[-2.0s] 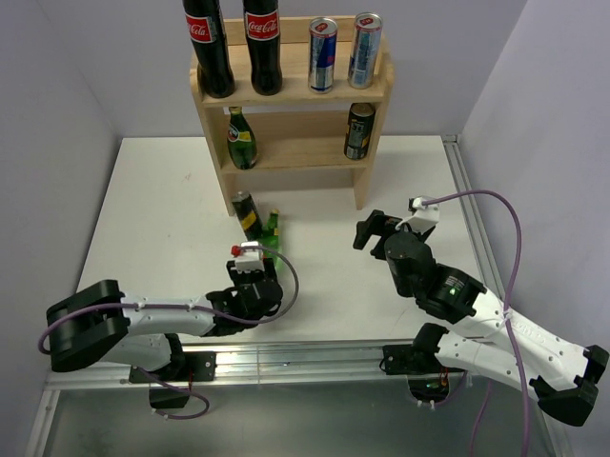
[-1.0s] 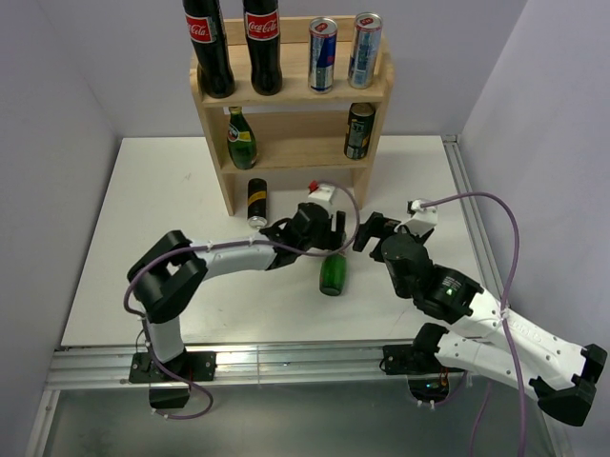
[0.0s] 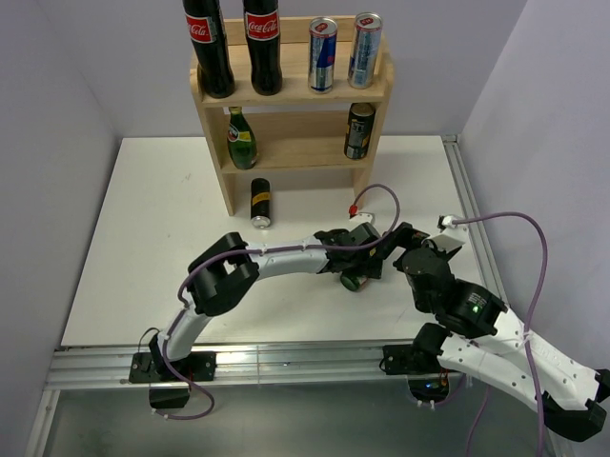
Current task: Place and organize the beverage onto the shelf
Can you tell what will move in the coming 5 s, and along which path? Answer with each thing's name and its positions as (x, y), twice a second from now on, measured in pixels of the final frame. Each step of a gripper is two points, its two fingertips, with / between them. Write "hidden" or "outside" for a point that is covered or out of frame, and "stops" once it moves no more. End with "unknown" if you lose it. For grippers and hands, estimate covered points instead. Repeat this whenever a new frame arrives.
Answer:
green glass bottle: (365, 263) (363, 261) (364, 263) (364, 265) (306, 275) (292, 226) (292, 194) (300, 175) (286, 145) (281, 136) (280, 135)
robot's left gripper: (347, 269)/(377, 274) (347, 265)/(373, 269) (348, 267)/(374, 275) (347, 268)/(371, 275) (283, 280)/(308, 287) (273, 231)/(301, 234) (269, 190)/(297, 195) (287, 175)/(314, 185) (268, 141)/(296, 146) (269, 133)/(296, 136) (269, 127)/(296, 129)
robot's right gripper: (385, 233)/(417, 245) (387, 236)/(420, 247) (390, 236)/(423, 248) (393, 237)/(425, 250) (389, 237)/(421, 250) (381, 236)/(413, 248) (374, 236)/(406, 246) (372, 234)/(405, 244) (369, 233)/(403, 242) (360, 232)/(394, 239) (356, 231)/(389, 237)

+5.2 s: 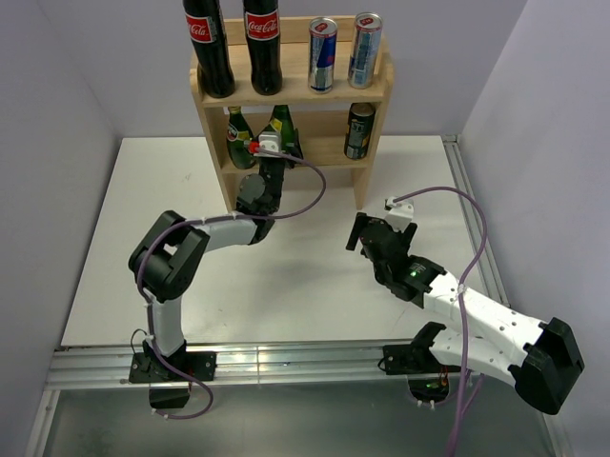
robot's left gripper: (269, 128)/(296, 129) (266, 135)/(293, 135) (269, 138)/(296, 138) (272, 146)/(305, 147) (271, 147)/(305, 148) (270, 157)/(304, 159) (265, 171)/(299, 173) (247, 215)/(281, 217) (240, 183)/(273, 177) (245, 195)/(275, 191) (242, 210)/(272, 207)
robot's right gripper: (356, 230)/(389, 237) (357, 228)/(389, 235) (357, 230)/(390, 237) (358, 233)/(391, 240) (358, 233)/(391, 240) (360, 232)/(392, 240) (362, 235)/(394, 243) (365, 235)/(396, 244) (367, 238)/(397, 247) (367, 241)/(398, 250) (367, 243)/(398, 252)

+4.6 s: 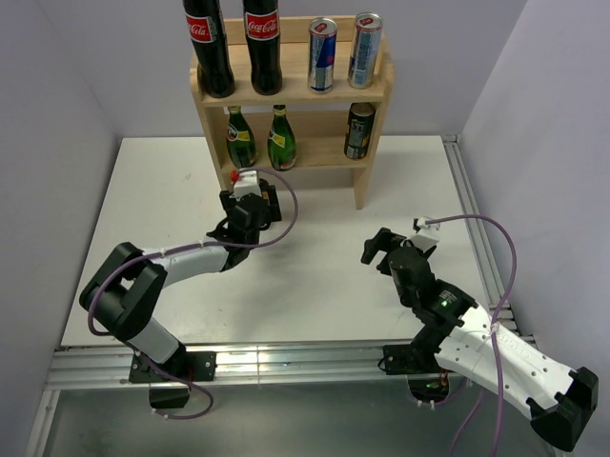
black and yellow can: (262, 204) (261, 203) (260, 203) (259, 203) (259, 203) (276, 226) (302, 253) (300, 259) (293, 254) (290, 250) (295, 226)
robot's left gripper: (242, 203)/(272, 200) (243, 212)/(273, 209) (246, 220)/(274, 219) (249, 220)/(274, 219) (252, 220)/(271, 219) (264, 242)/(283, 240) (268, 284)/(301, 286) (303, 240)/(334, 253) (274, 239)/(300, 253) (283, 238)/(301, 246) (283, 225)/(302, 232)

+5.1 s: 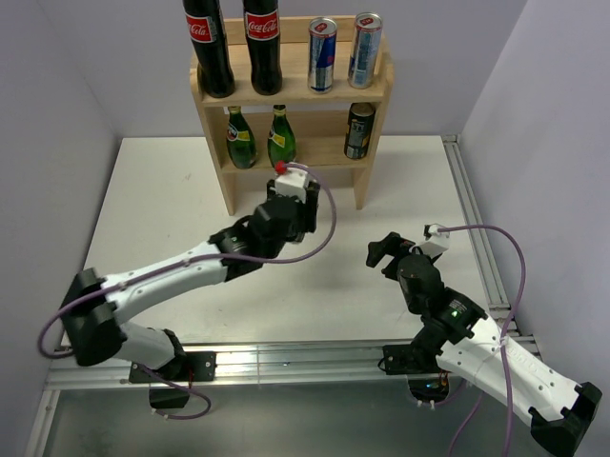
black and yellow can: (296, 215) (318, 176) (336, 163) (327, 137) (326, 131) (326, 130) (325, 129) (326, 133) stops
robot's left gripper: (293, 198)/(315, 204) (310, 169)/(333, 174) (328, 154)/(351, 161) (319, 126)/(342, 131) (318, 120)/(341, 124) (316, 120)/(338, 123) (317, 119)/(339, 122) (314, 119)/(344, 123) (311, 118)/(346, 122) (312, 121)/(346, 125) (317, 128)/(352, 134)

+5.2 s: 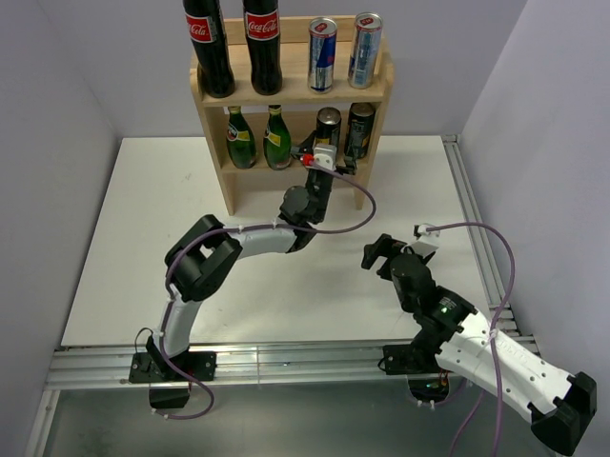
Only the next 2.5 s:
robot's left gripper: (317, 132)/(353, 138) (312, 142)/(348, 150) (289, 177)/(326, 187) (200, 181)/(240, 176) (205, 205)/(247, 204) (202, 207)/(245, 206)
robot's right gripper: (366, 246)/(396, 255) (367, 246)/(396, 255) (367, 243)/(397, 250) (404, 183)/(434, 180) (396, 190)/(428, 186) (397, 190)/(429, 186)

